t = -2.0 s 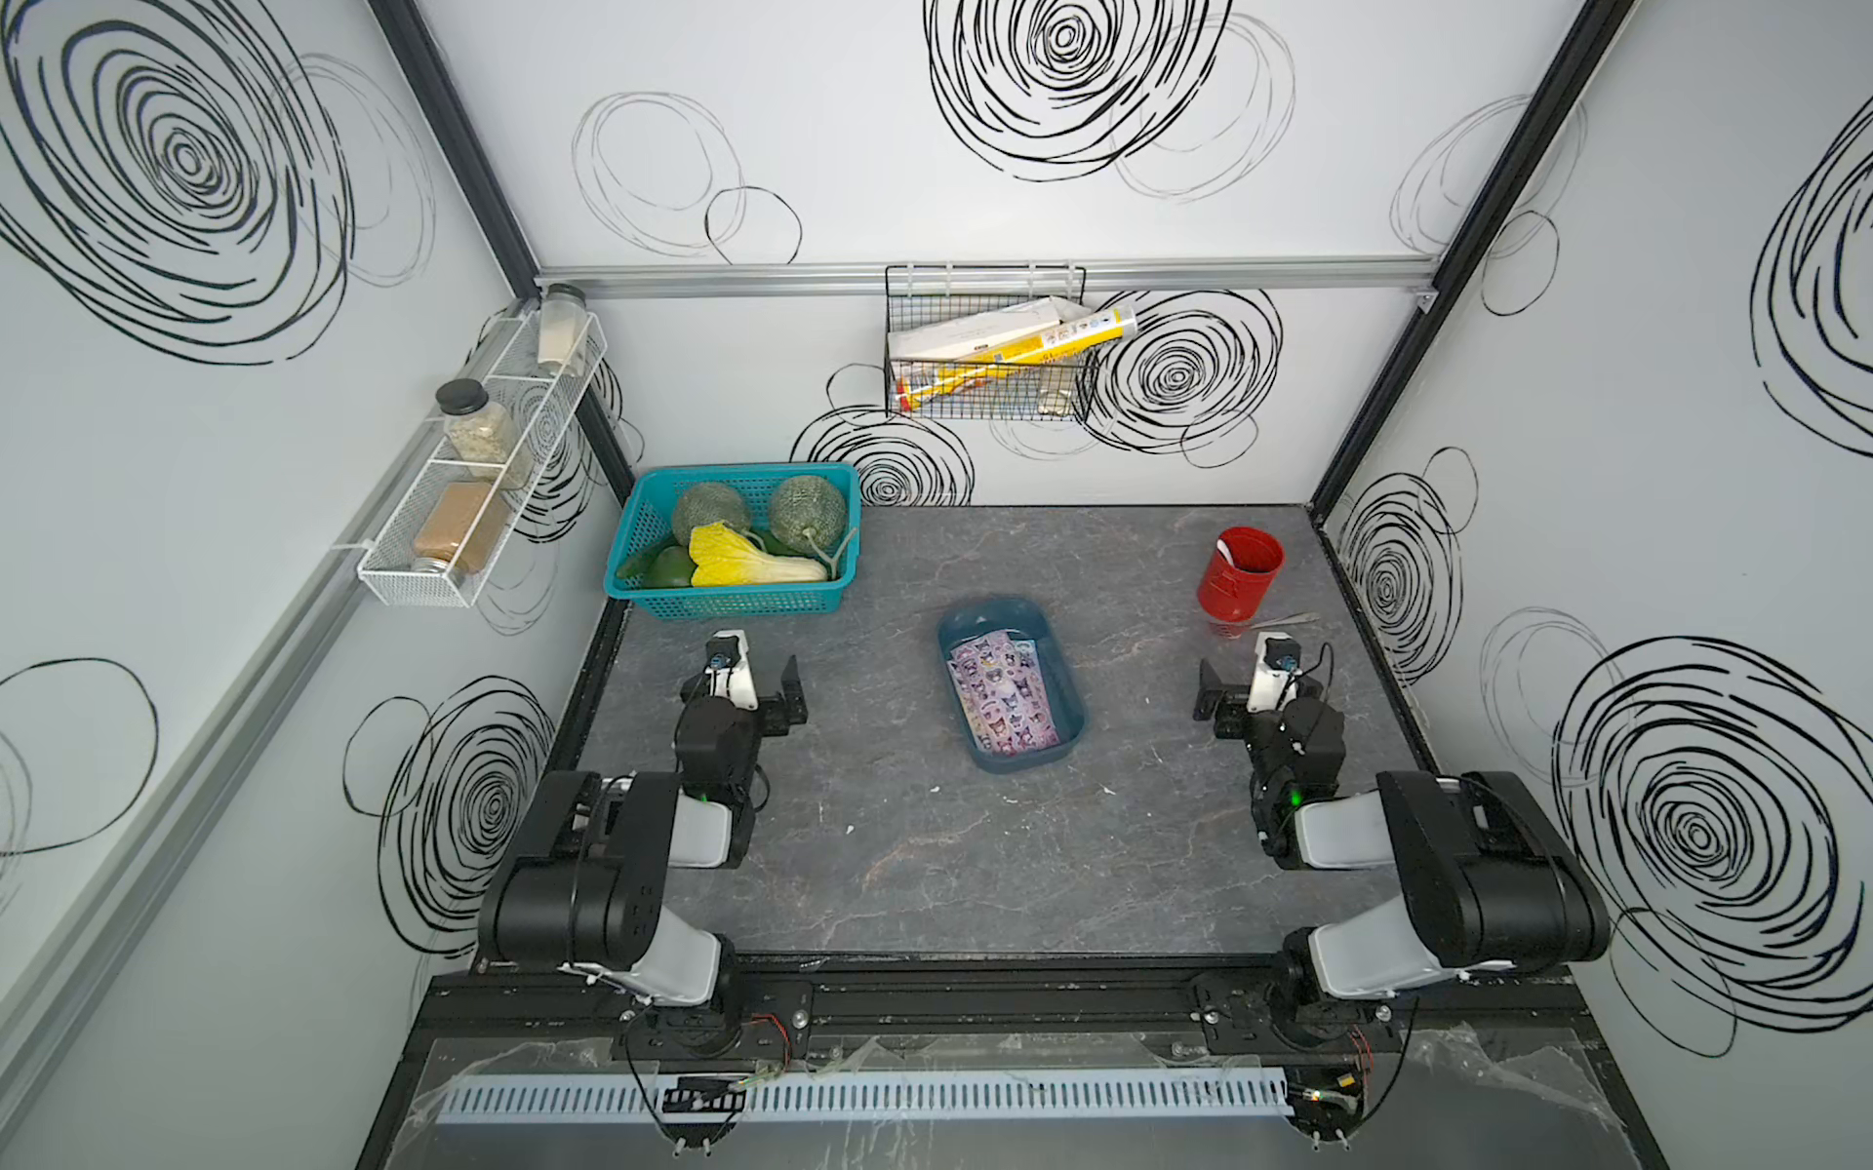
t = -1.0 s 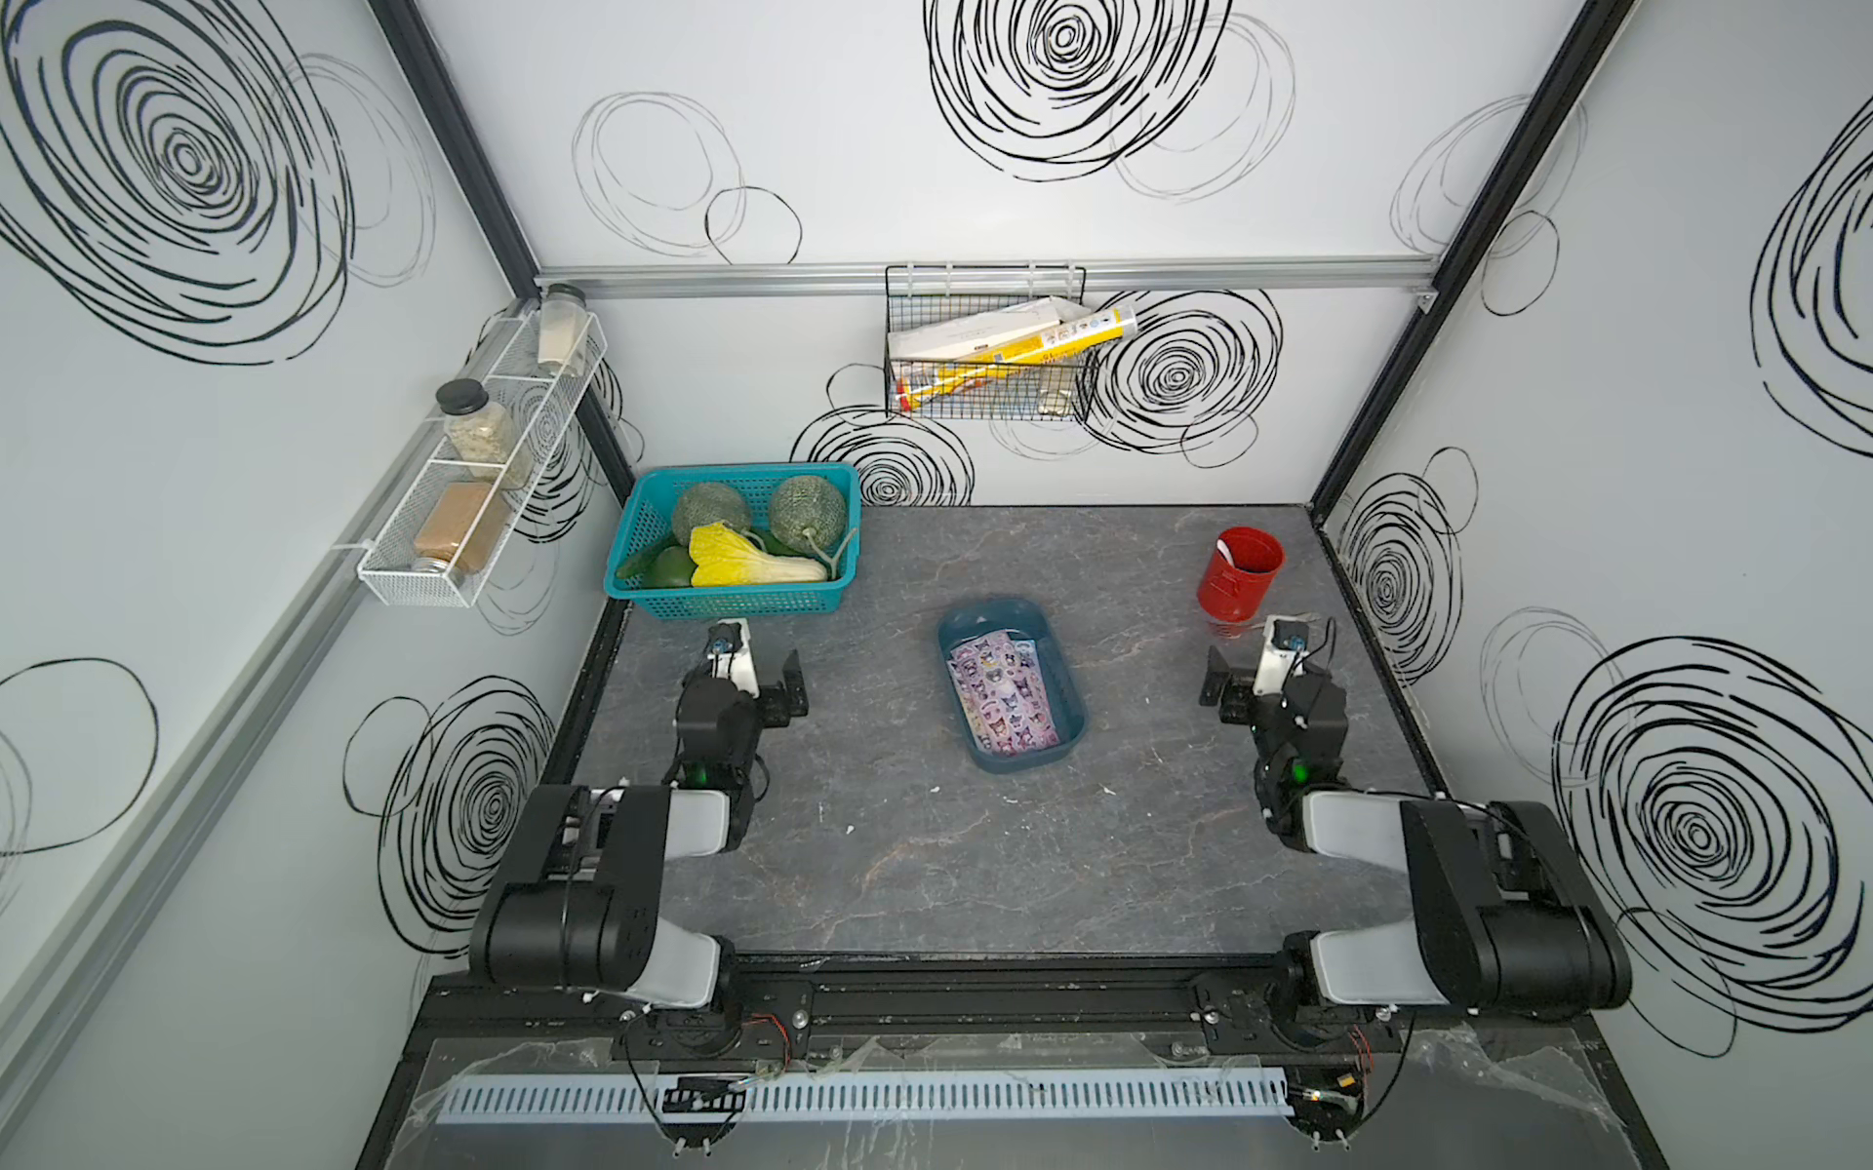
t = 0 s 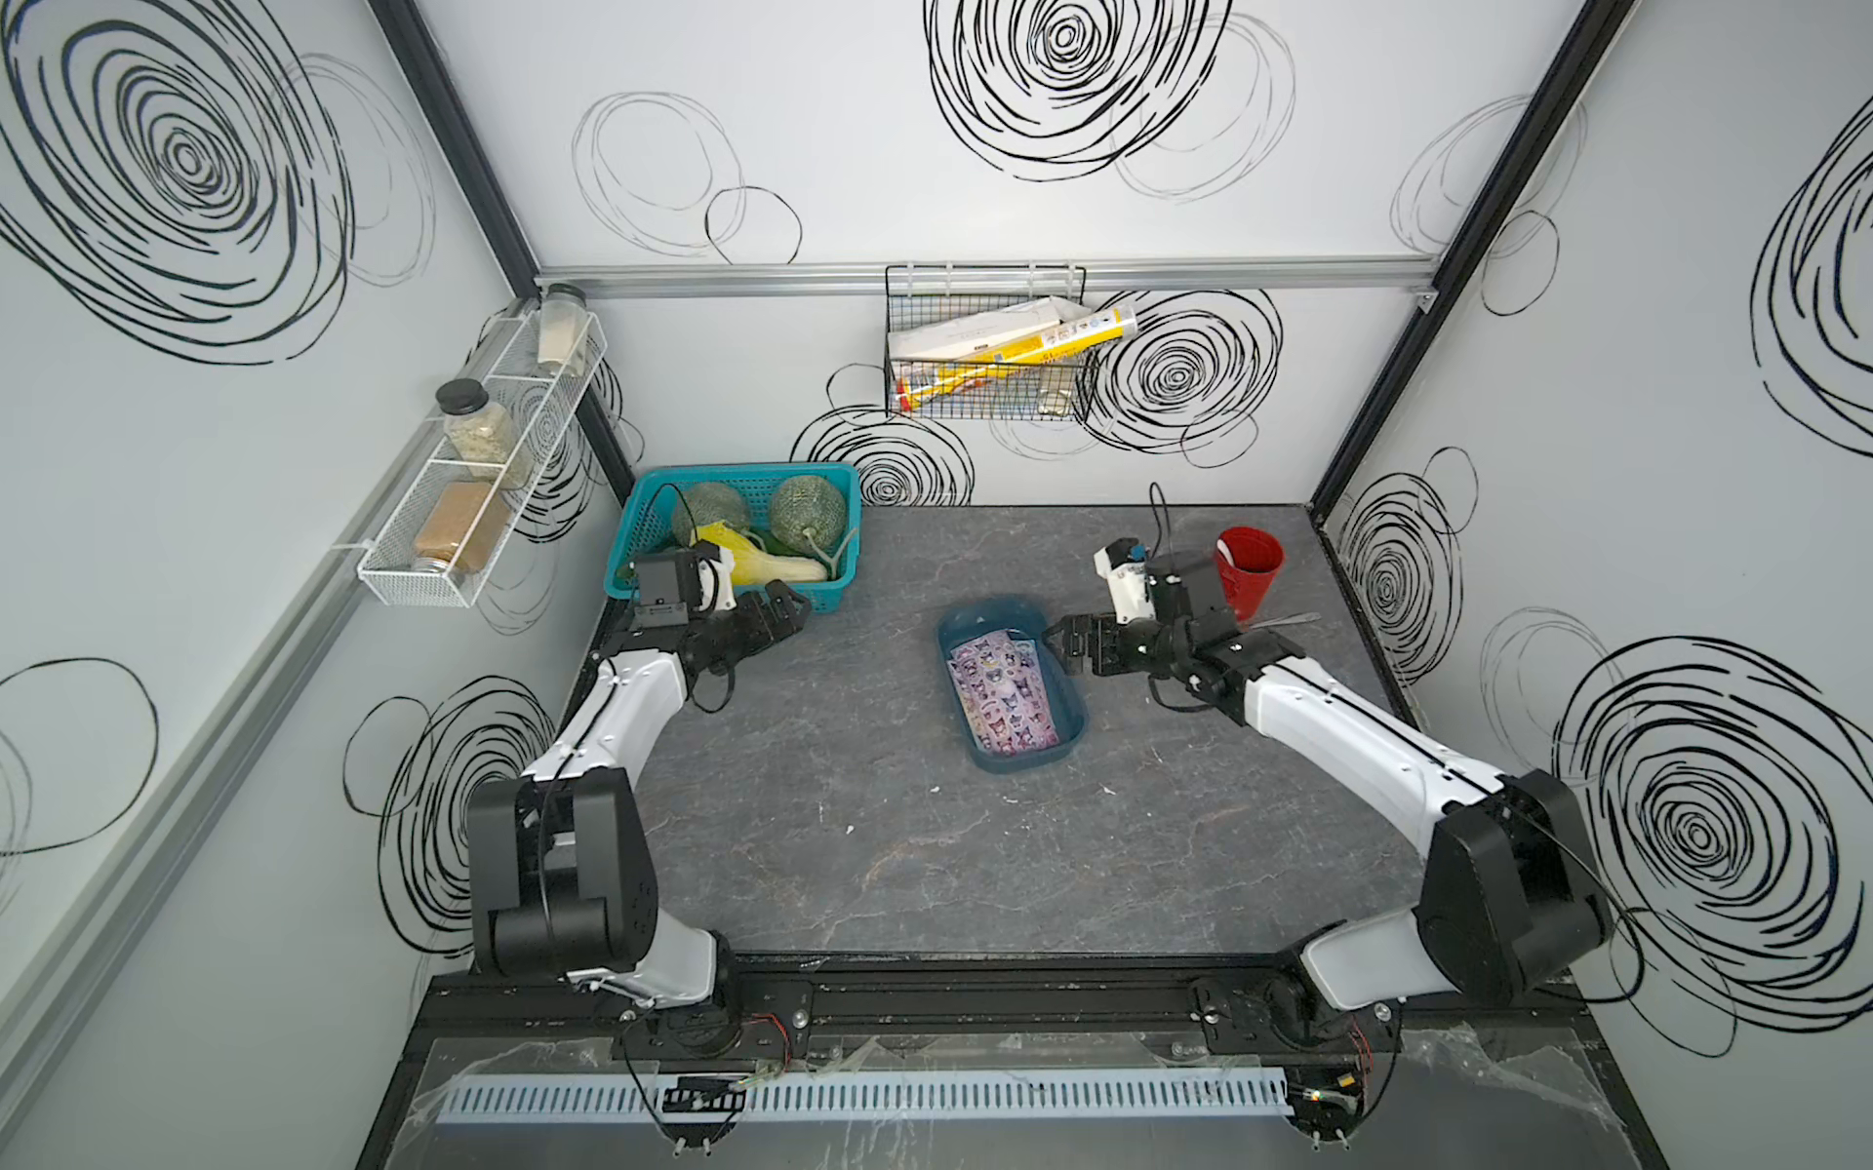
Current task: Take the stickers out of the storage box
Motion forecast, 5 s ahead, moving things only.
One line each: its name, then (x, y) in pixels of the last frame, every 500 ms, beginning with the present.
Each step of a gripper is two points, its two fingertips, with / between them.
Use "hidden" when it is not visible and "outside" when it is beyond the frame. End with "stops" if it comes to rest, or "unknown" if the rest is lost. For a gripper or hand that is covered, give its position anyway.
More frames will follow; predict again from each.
purple sticker sheet: (1004, 693) (1004, 693) (1004, 693) (1006, 693) (1011, 690) (1016, 687) (1020, 682) (1024, 668) (1020, 643) (1014, 631) (1010, 629)
robot's left gripper: (769, 630)/(817, 603) (812, 665)/(869, 651) (823, 676)/(880, 664) (824, 676)/(881, 665) (825, 676)/(882, 665) (830, 677)/(887, 667) (842, 675)/(893, 667) (862, 673)/(908, 667) (933, 668)/(968, 672) (968, 650)/(994, 655) (990, 643)/(1010, 646)
robot's right gripper: (1044, 637)/(1103, 632) (961, 684)/(1025, 668) (968, 698)/(1029, 683) (986, 699)/(1029, 688) (1000, 693)/(1029, 686) (1000, 684)/(1027, 678) (1008, 678)/(1030, 674) (1017, 658)/(1035, 656) (1013, 634)/(1031, 632) stops

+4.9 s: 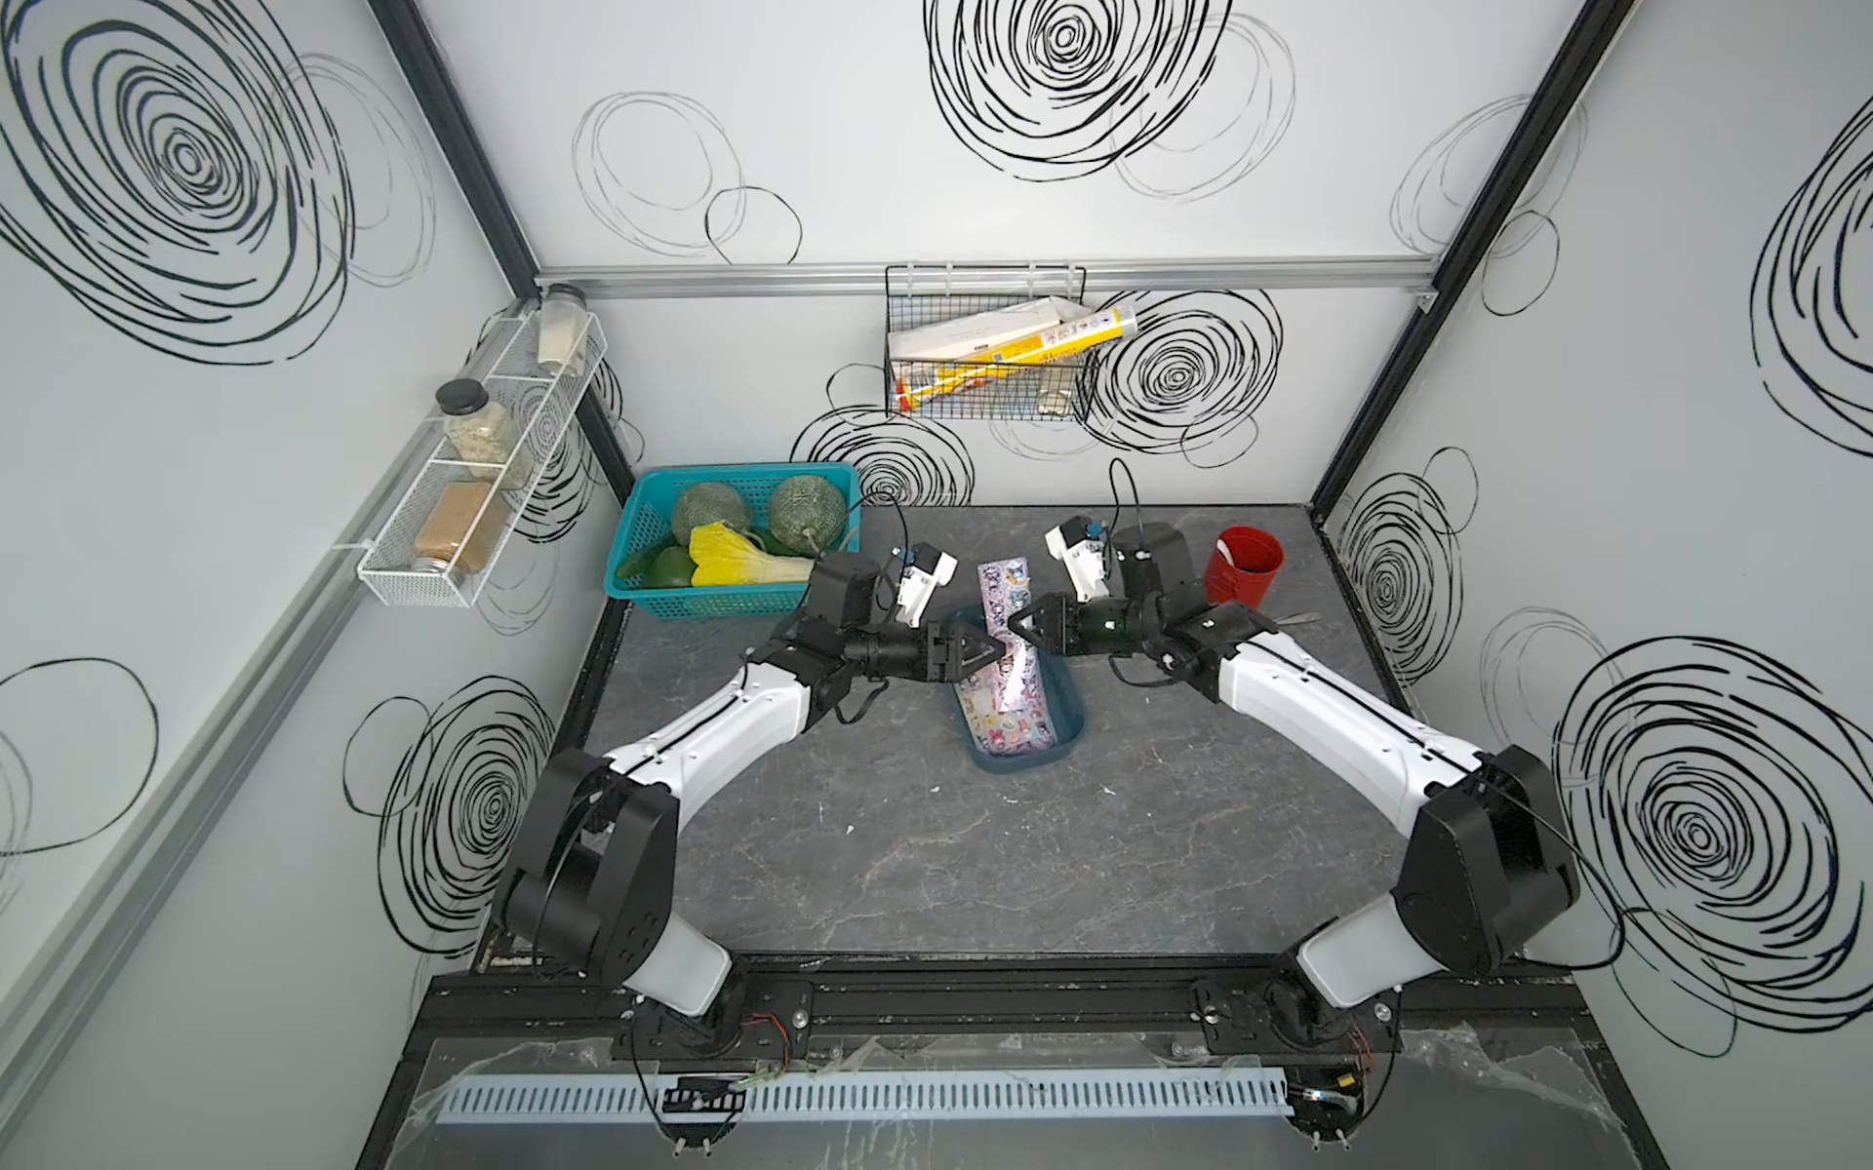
blue storage box: (1010, 682) (1010, 682) (1010, 682) (1010, 682) (1018, 681) (1047, 677) (1117, 669) (1189, 664) stops
purple sticker sheet: (1010, 629) (1009, 629) (999, 630) (945, 633) (870, 646) (860, 672) (855, 683) (852, 690) (888, 694) (849, 714) (816, 705)
pink multicoloured sticker sheet: (1001, 693) (1001, 693) (1001, 693) (1001, 693) (1008, 692) (1034, 689) (1103, 680) (1180, 673) stops
robot's left gripper: (986, 647)/(1007, 650) (995, 636)/(1010, 639) (1003, 635)/(1007, 635) (954, 634)/(954, 634) (872, 647)/(872, 647) (868, 671)/(868, 671) (866, 679)/(866, 679) (855, 688)/(855, 688) (904, 692)/(904, 692) (845, 711)/(847, 711) (786, 706)/(811, 695)
robot's right gripper: (1009, 622)/(1023, 622) (1009, 620)/(1021, 620) (1005, 619)/(1016, 620) (1020, 625)/(1051, 627) (1000, 641)/(1036, 646) (1026, 658)/(1067, 661) (1123, 672)/(1169, 678) (1207, 673)/(1256, 686) (1189, 635)/(1238, 647) (1078, 674)/(1124, 674) (950, 727)/(993, 716)

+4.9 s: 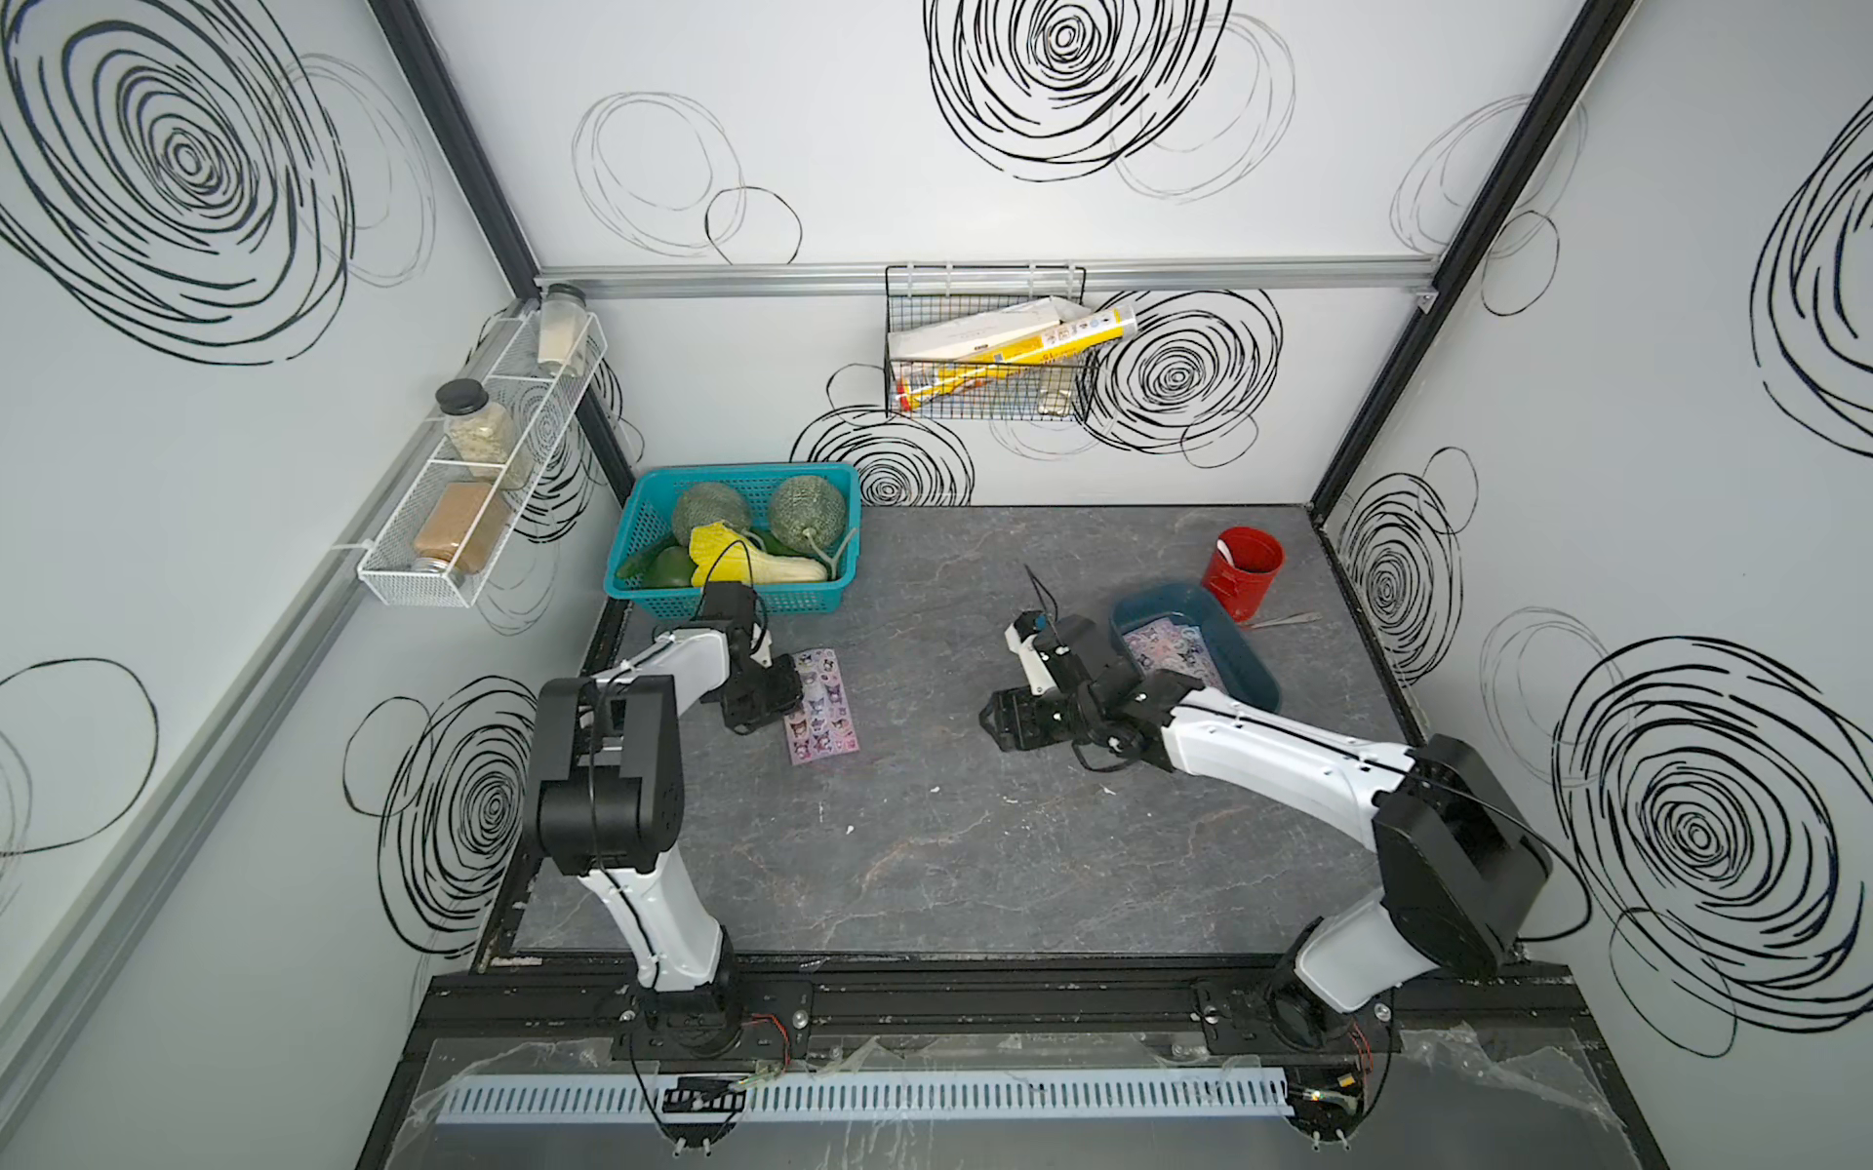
robot's left gripper: (796, 706)/(812, 698) (762, 684)/(798, 670) (754, 672)/(790, 659) (745, 665)/(779, 650) (764, 660)/(795, 647) (818, 671)/(846, 662) (846, 689)/(873, 681) (855, 693)/(883, 686) stops
robot's right gripper: (979, 721)/(1023, 712) (855, 757)/(899, 745) (793, 749)/(846, 736) (778, 757)/(832, 741) (928, 672)/(991, 662) (1166, 626)/(1239, 640) (1162, 657)/(1230, 665) (1154, 668)/(1218, 673) (1167, 668)/(1213, 672) (1177, 650)/(1210, 653) (1180, 650)/(1207, 654)

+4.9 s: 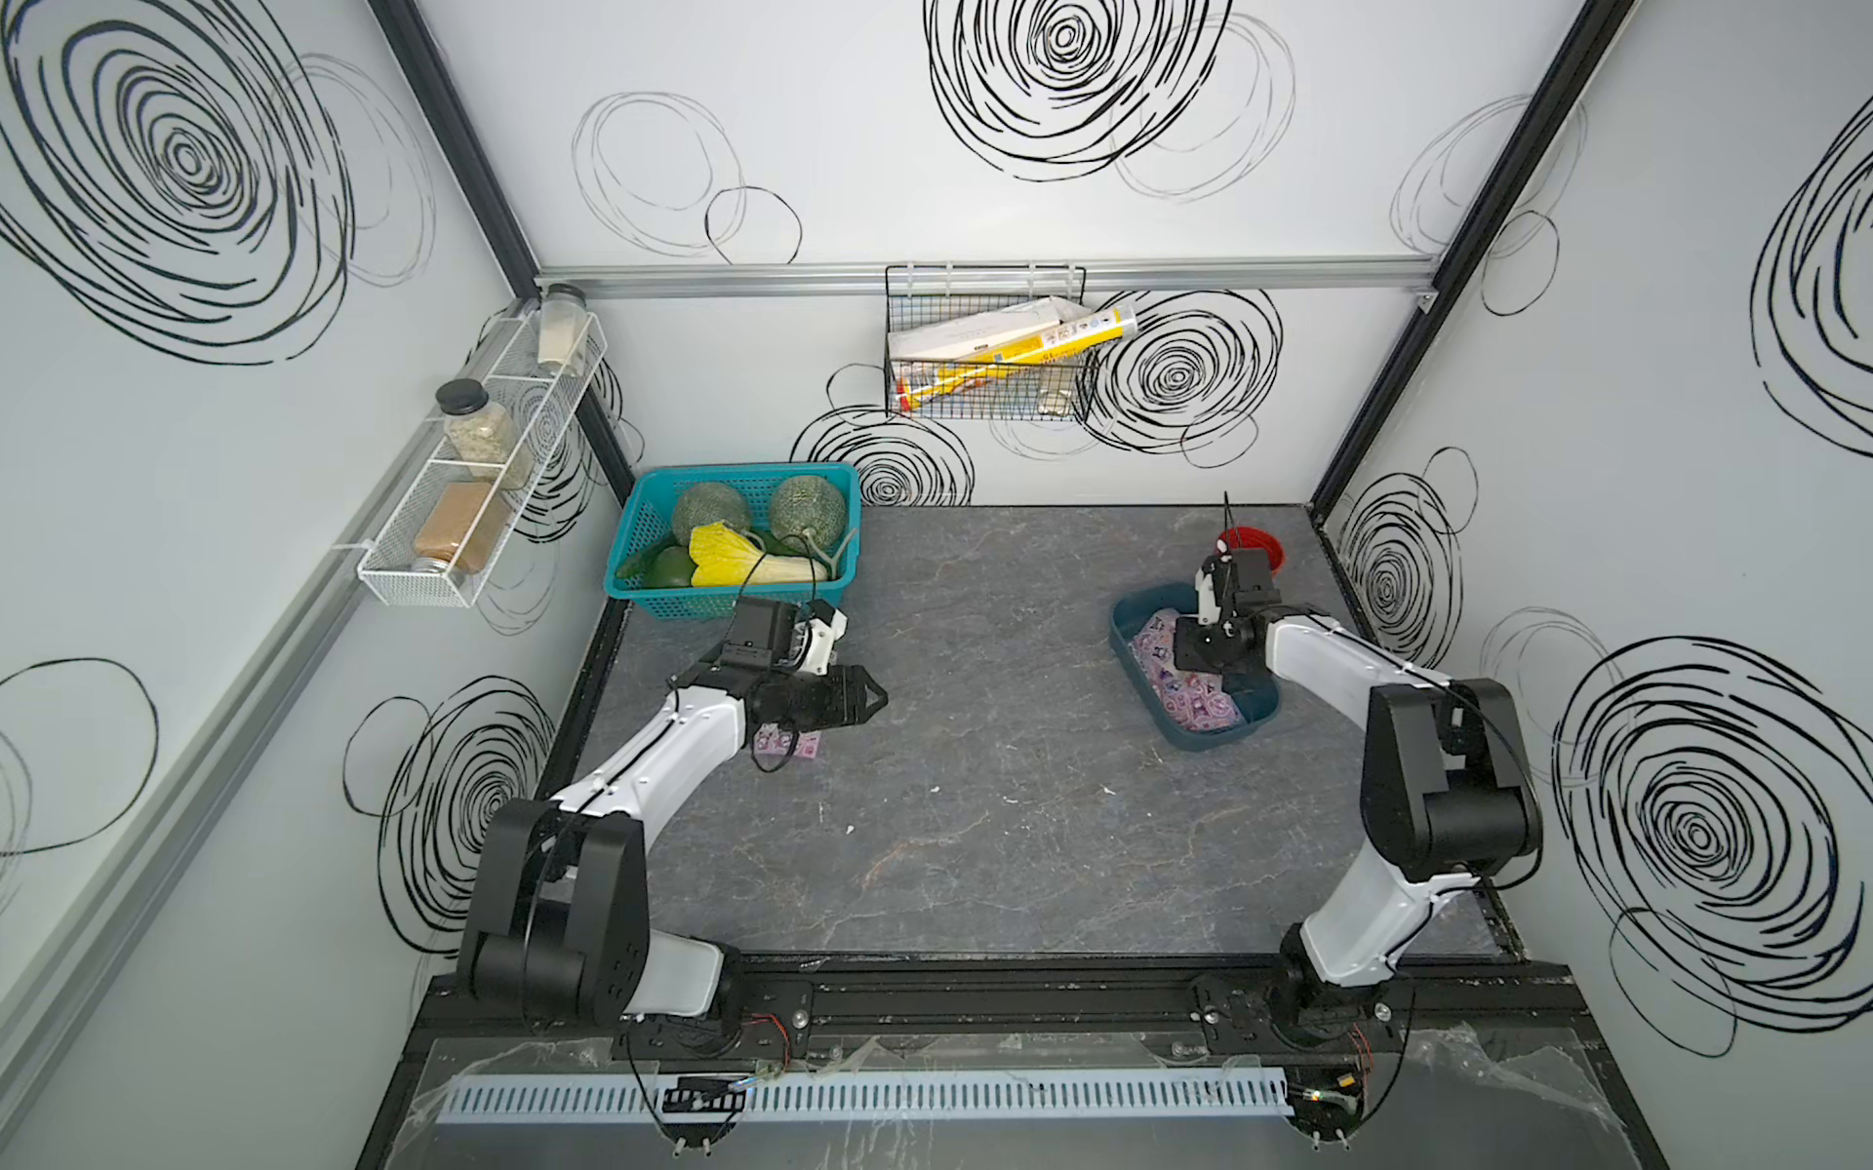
pink multicoloured sticker sheet: (1188, 664) (1194, 655) (1200, 638) (1192, 634) (1183, 663) (1182, 670) (1182, 670) (1185, 667) (1188, 629) (1184, 616) (1174, 611)
robot's left gripper: (865, 698)/(894, 694) (866, 698)/(895, 694) (868, 699)/(897, 695) (869, 699)/(898, 696) (871, 700)/(900, 696) (872, 701)/(901, 697) (873, 701)/(902, 698) (873, 701)/(902, 698) (876, 702)/(906, 700) (971, 705)/(1000, 708) (1058, 665)/(1085, 663)
robot's right gripper: (1178, 650)/(1205, 653) (1190, 635)/(1217, 639) (1190, 622)/(1216, 627) (1195, 613)/(1218, 621) (1197, 601)/(1217, 612) (1155, 643)/(1201, 651) (1155, 665)/(1200, 669) (1159, 661)/(1179, 663) (1184, 619)/(1197, 624) stops

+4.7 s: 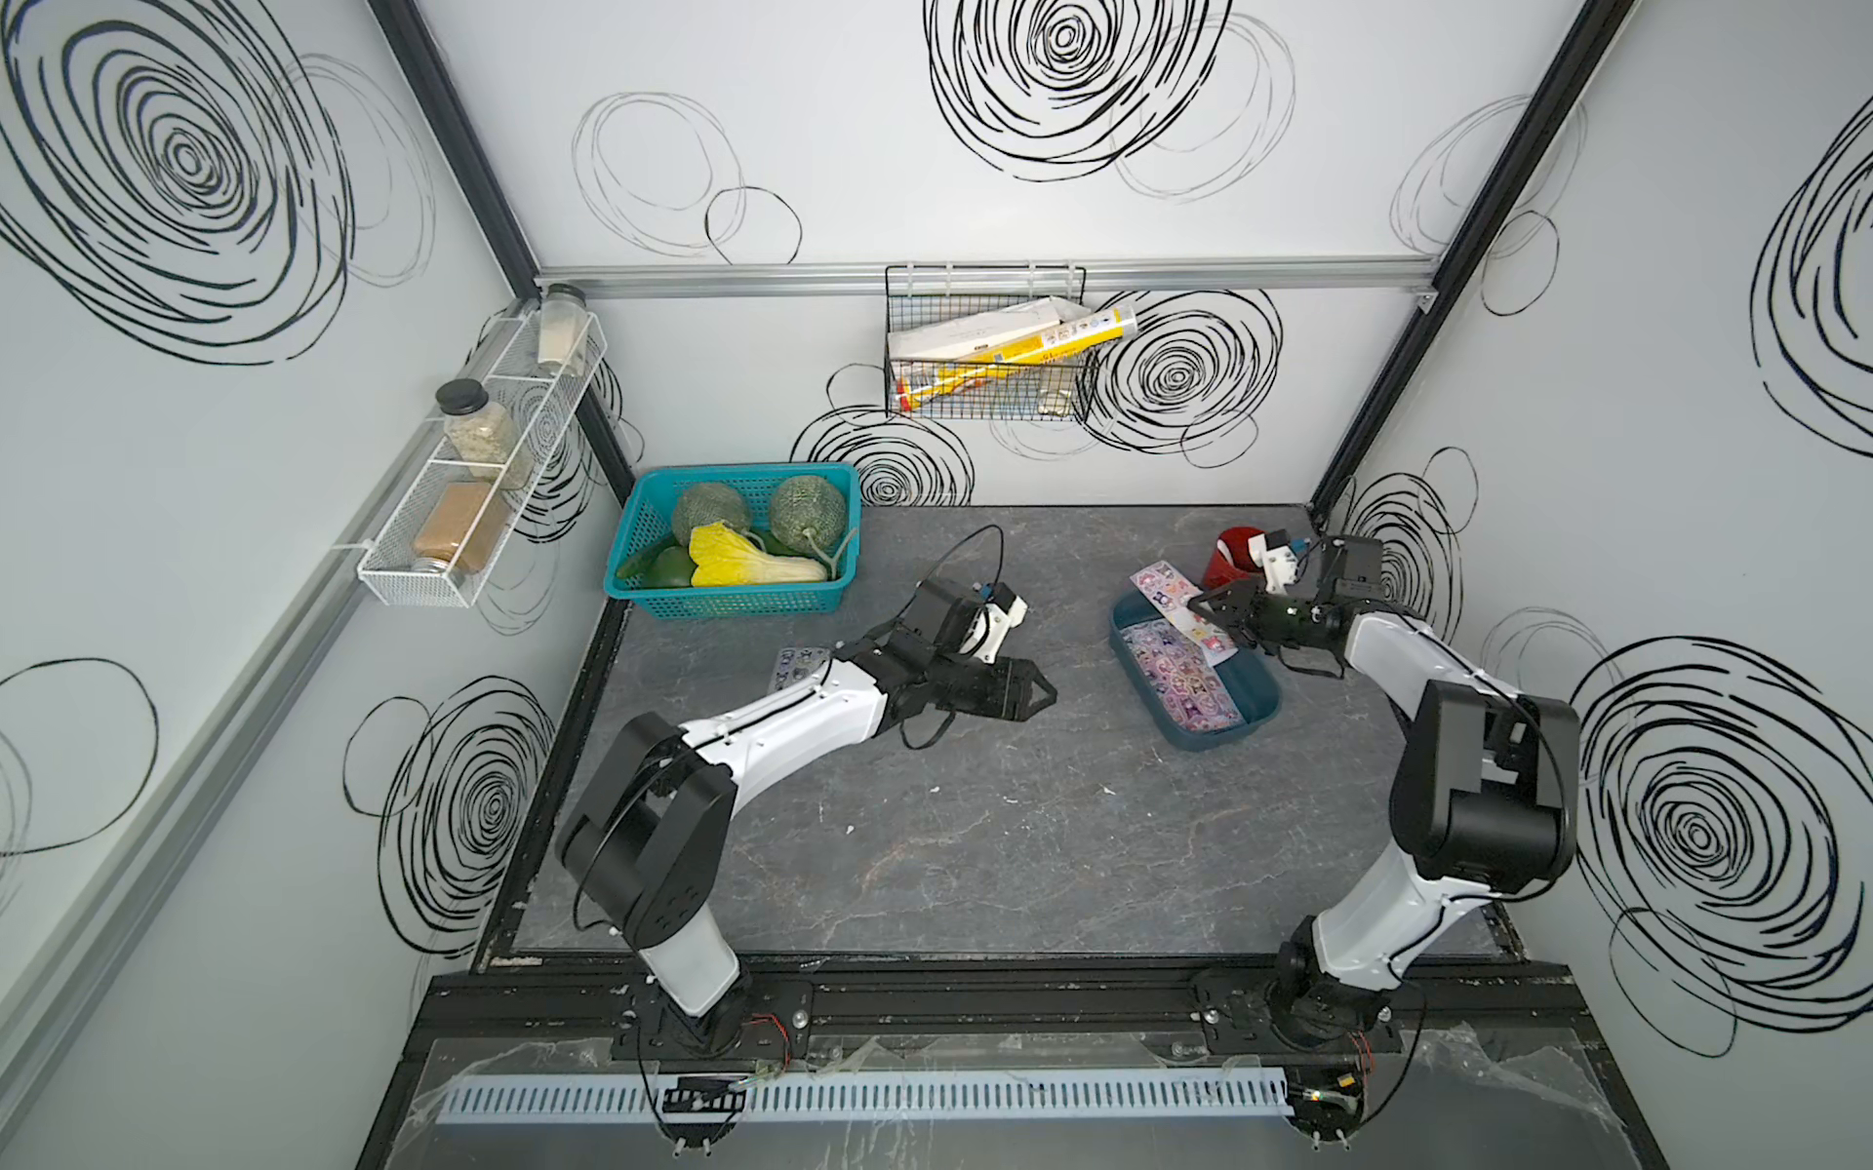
pink multicoloured sticker sheet: (1182, 611) (1168, 611) (1153, 611) (1133, 613) (1099, 611) (1029, 625) (972, 663) (967, 677) (955, 676) (939, 667) (939, 667)
robot's left gripper: (1032, 688)/(1061, 693) (1077, 644)/(1100, 638) (1107, 622)/(1122, 612) (1118, 610)/(1128, 602) (1117, 605)/(1117, 605) (1012, 605)/(1012, 605) (988, 663)/(988, 663) (964, 669)/(964, 669) (951, 660)/(951, 660) (918, 653)/(918, 653) (918, 654)/(918, 654)
robot's right gripper: (1188, 602)/(1195, 610) (1186, 621)/(1194, 629) (1155, 606)/(1162, 614) (1138, 601)/(1145, 608) (1130, 600)/(1141, 611) (1117, 574)/(1139, 597) (1052, 629)/(1060, 639) (1017, 652)/(1019, 654) (979, 678)/(977, 672) (977, 674)/(976, 670) (968, 665)/(968, 664)

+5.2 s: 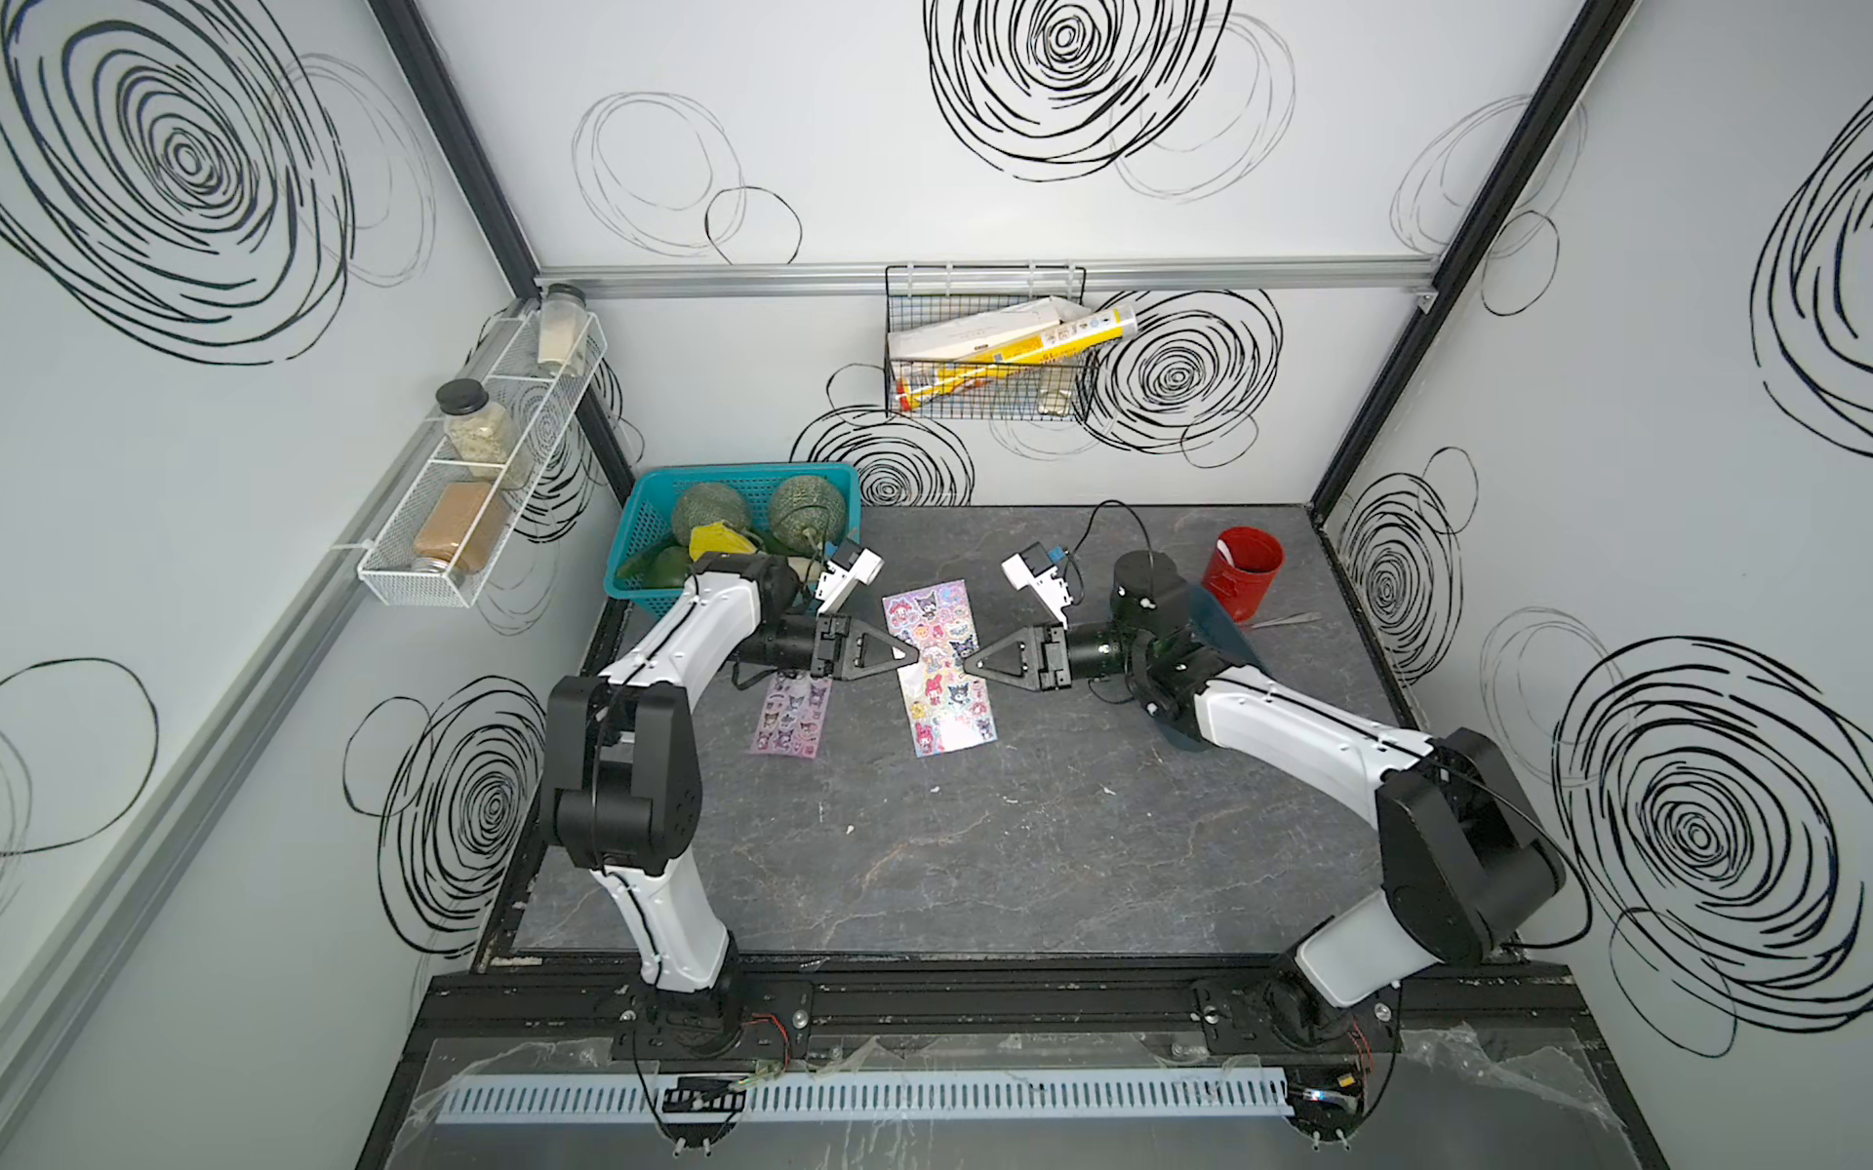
pink multicoloured sticker sheet: (939, 667) (936, 655) (948, 658) (950, 657) (951, 655) (917, 684) (884, 714) (853, 702) stops
robot's left gripper: (918, 654)/(918, 654) (916, 651)/(911, 652) (841, 616)/(838, 618) (834, 470)/(828, 505) (826, 479)/(883, 486) (745, 613)/(794, 580) (746, 609)/(794, 581) (747, 609)/(795, 582) (748, 609)/(796, 583) (760, 610)/(808, 585) (784, 606)/(840, 588)
robot's right gripper: (963, 667)/(964, 666) (957, 655)/(957, 654) (951, 660)/(951, 660) (947, 657)/(948, 657) (950, 656)/(951, 656) (875, 688)/(876, 688) (899, 712)/(900, 712) (867, 696)/(868, 696) (867, 691)/(869, 691) (863, 691)/(876, 693) (902, 662)/(929, 661)

